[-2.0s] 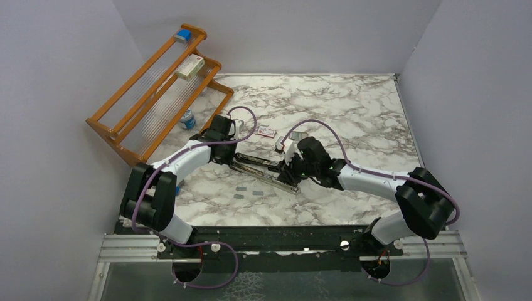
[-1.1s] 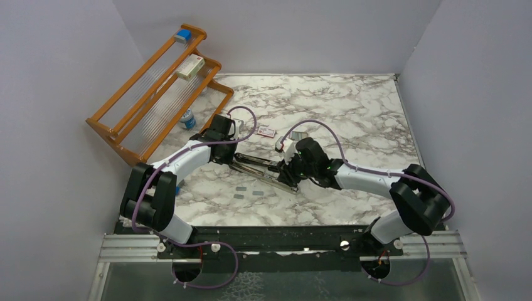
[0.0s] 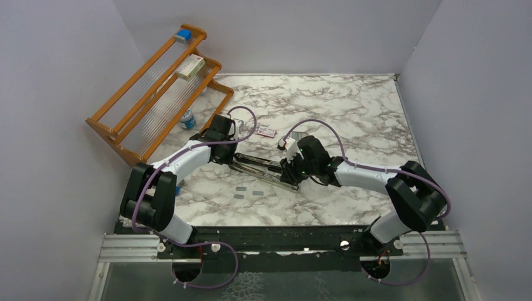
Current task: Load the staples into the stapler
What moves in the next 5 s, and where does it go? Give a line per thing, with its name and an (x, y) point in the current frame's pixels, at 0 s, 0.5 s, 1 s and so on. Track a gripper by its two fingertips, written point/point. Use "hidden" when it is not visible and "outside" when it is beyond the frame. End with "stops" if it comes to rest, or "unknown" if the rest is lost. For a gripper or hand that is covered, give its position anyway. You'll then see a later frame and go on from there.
robot's left gripper: (232, 161)/(232, 161) (231, 161)/(231, 161) (231, 160)/(231, 160) (229, 155)/(229, 155) (225, 156)/(234, 158) (222, 166)/(236, 166) (226, 163)/(238, 161) stops

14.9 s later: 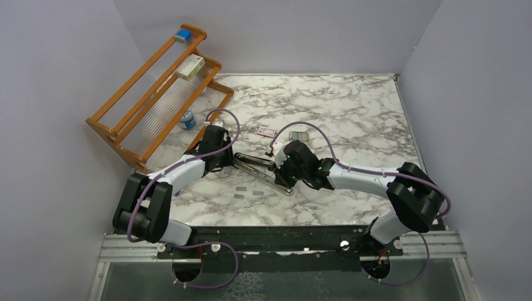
robot's right gripper: (276, 181)/(276, 180) (275, 178)/(276, 177) (276, 179)/(277, 178) (277, 181)/(278, 180) (277, 181)/(278, 180) (277, 181)/(277, 180) (277, 181)/(277, 181) (277, 183)/(279, 180) (275, 181)/(279, 175) (276, 174)/(281, 169) (277, 180)/(283, 177)

